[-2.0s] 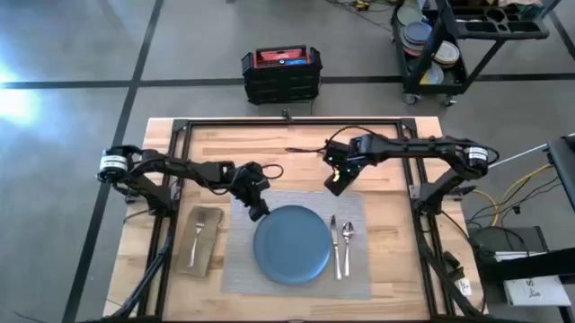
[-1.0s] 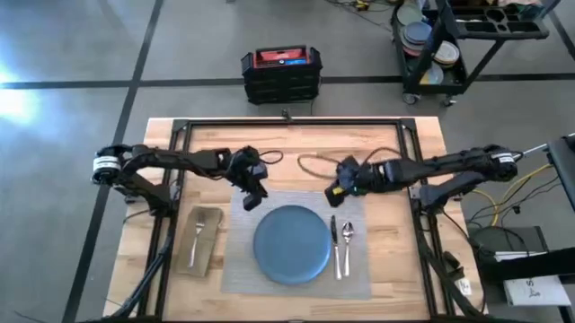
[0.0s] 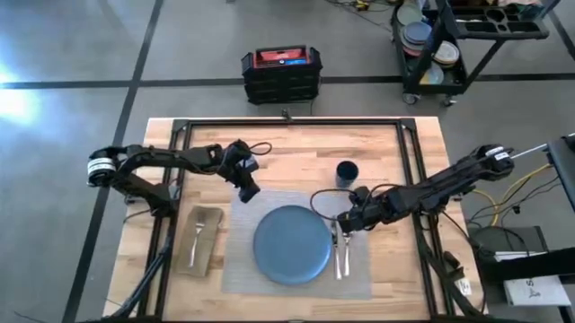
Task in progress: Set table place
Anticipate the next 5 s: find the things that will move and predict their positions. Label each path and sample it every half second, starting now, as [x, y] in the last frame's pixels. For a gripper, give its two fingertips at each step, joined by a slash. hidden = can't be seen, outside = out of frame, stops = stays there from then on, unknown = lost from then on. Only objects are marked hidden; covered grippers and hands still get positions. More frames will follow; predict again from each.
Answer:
left gripper: [241, 192]/[241, 190] [240, 193]/[240, 191] [239, 193]/[239, 191] [239, 193]/[239, 191] [237, 193]/[237, 191] [234, 194]/[234, 193] [229, 196]/[229, 195] [217, 205]/[217, 203] [200, 224]/[200, 223] [197, 243]/[197, 241] [200, 252]/[200, 250]
right gripper: [350, 223]/[350, 221] [352, 231]/[352, 229] [352, 236]/[352, 234] [350, 236]/[350, 235] [348, 237]/[348, 235] [349, 237]/[349, 235] [349, 237]/[349, 235] [349, 237]/[349, 235] [350, 237]/[350, 235] stops

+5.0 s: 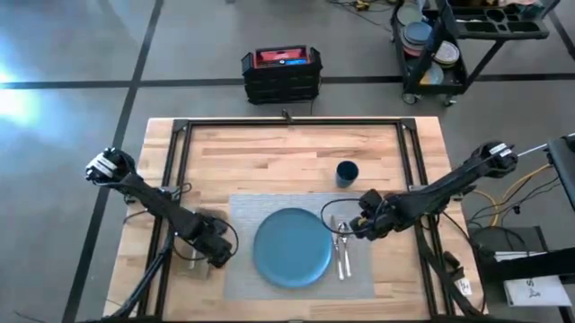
left gripper: [200, 252]/[200, 250] [209, 251]/[209, 250] [225, 239]/[225, 237] [243, 219]/[243, 217] [254, 163]/[254, 161] [257, 153]/[257, 152] [258, 159]/[258, 157] [251, 163]/[251, 161] [240, 166]/[240, 164] [231, 169]/[231, 167] [229, 171]/[229, 169]
right gripper: [353, 233]/[353, 231] [353, 233]/[353, 231] [354, 222]/[354, 220] [349, 206]/[349, 205] [369, 144]/[369, 142] [365, 139]/[365, 137] [361, 147]/[361, 145] [360, 154]/[360, 152] [361, 161]/[361, 159] [364, 167]/[364, 166] [367, 165]/[367, 163]

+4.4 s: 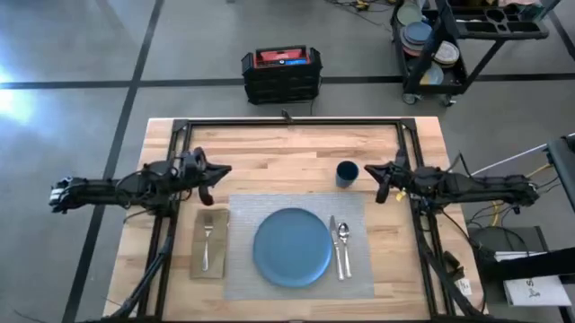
left gripper: [232, 169]/[232, 167] [230, 170]/[230, 168] [228, 172]/[228, 170] [227, 174]/[227, 172] [231, 177]/[231, 175] [234, 180]/[234, 178] stops

